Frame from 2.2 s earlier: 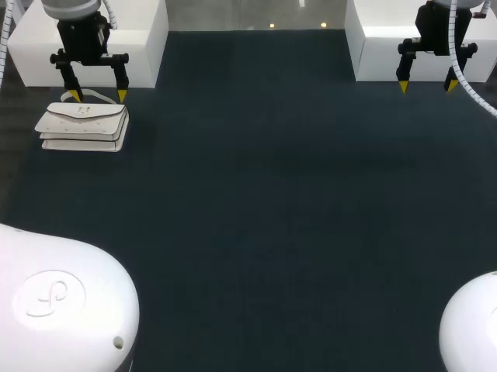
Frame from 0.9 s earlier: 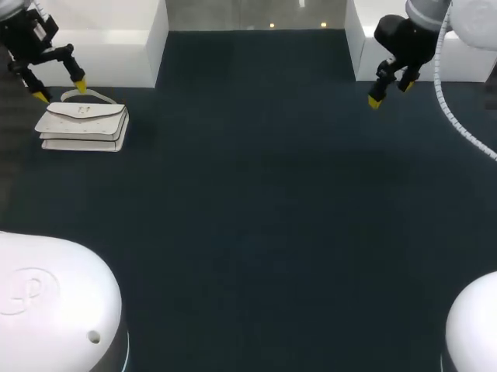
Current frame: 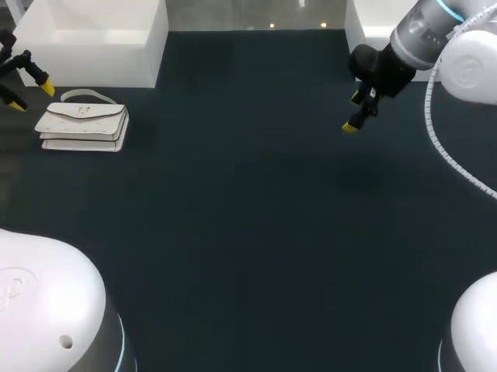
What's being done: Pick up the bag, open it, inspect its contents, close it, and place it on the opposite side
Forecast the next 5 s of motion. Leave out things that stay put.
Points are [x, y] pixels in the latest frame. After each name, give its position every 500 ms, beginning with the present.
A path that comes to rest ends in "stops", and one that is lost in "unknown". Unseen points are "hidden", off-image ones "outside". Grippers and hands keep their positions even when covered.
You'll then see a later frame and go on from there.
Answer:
white handbag: [83, 125] [83, 125] [83, 125] [83, 125] [83, 125] [83, 125] [83, 125] [84, 125] [94, 130] [108, 137] [118, 141]
robot's left gripper: [35, 97] [33, 97] [35, 98] [34, 101] [26, 107] [29, 112] [35, 115] [42, 116] [52, 121] [68, 126] [84, 132]
robot's right gripper: [354, 112] [337, 117] [331, 115] stops

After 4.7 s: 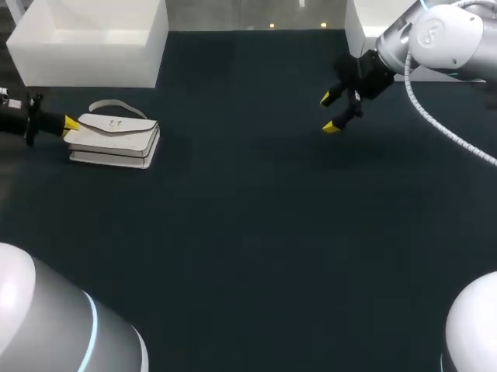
white handbag: [113, 139] [121, 142] [134, 145] [158, 146] [181, 148] [206, 143] [225, 141] [245, 139] [249, 139] stops
robot's left gripper: [73, 128] [85, 132] [87, 134] [116, 140] [141, 141] [166, 139] [188, 137] [205, 134] [210, 133] [204, 131] [212, 131]

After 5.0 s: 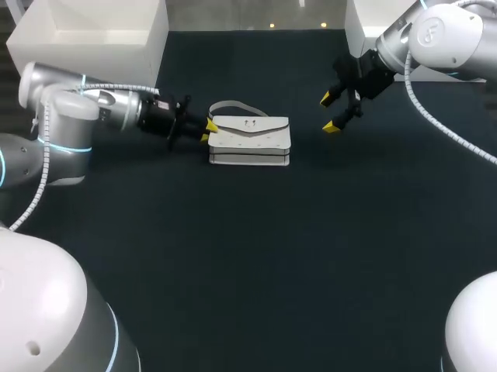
white handbag: [249, 139] [253, 138] [256, 138] [258, 136] [260, 135] stops
robot's left gripper: [212, 131] [211, 131] [217, 130] [225, 126] [225, 124] [215, 118] [203, 104] [201, 97] [203, 91] [205, 88] [206, 88]
robot's right gripper: [328, 114] [328, 114] [328, 114] [328, 114] [328, 114] [328, 113] [318, 102] [306, 103] [298, 107] [296, 113] [295, 118]

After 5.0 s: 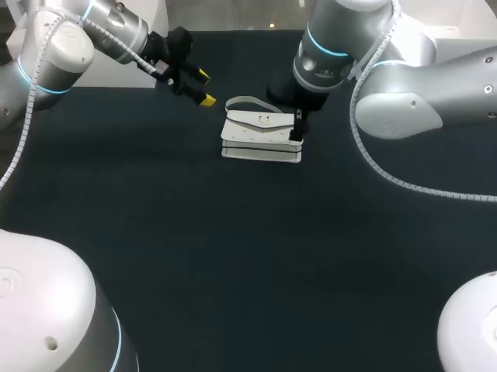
robot's left gripper: [206, 88] [207, 88] [212, 89] [219, 91] [222, 93] [225, 93] [226, 94] [233, 107] [236, 116] [242, 121] [244, 121]
robot's right gripper: [295, 118] [295, 118] [283, 128] [289, 135] [285, 138] stops

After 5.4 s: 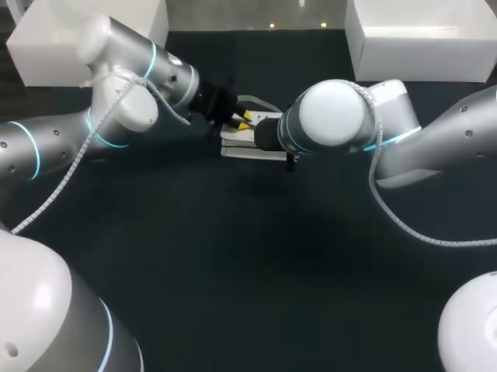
white handbag: [261, 133] [261, 132] [259, 130] [259, 129] [259, 129] [259, 130] [259, 129] [259, 128] [259, 126] [259, 124] [261, 114]
robot's left gripper: [246, 120] [248, 116] [247, 106] [244, 95] [242, 94] [247, 102] [251, 101] [248, 101] [248, 102] [248, 97] [248, 80]
robot's right gripper: [284, 139] [284, 139] [283, 138] [283, 139] [283, 139] [283, 139] [283, 139] [283, 139] [283, 139] [284, 138] [280, 121]

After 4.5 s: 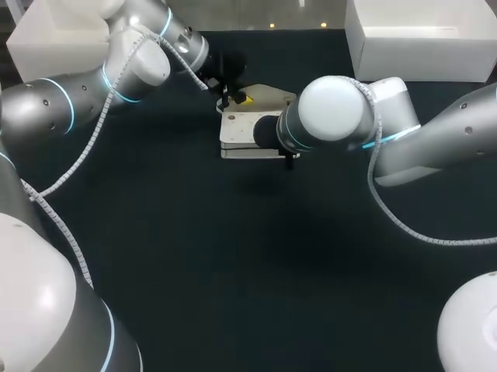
white handbag: [259, 124] [261, 114] [256, 110] [254, 112] [253, 113] [253, 109] stops
robot's left gripper: [248, 97] [248, 80] [245, 73] [241, 75] [241, 72] [239, 69] [237, 66] [237, 65] [237, 64] [237, 70] [237, 72]
robot's right gripper: [284, 138] [280, 121] [284, 109] [280, 94] [275, 95] [274, 101] [273, 102] [273, 100] [272, 106] [274, 109] [274, 116]

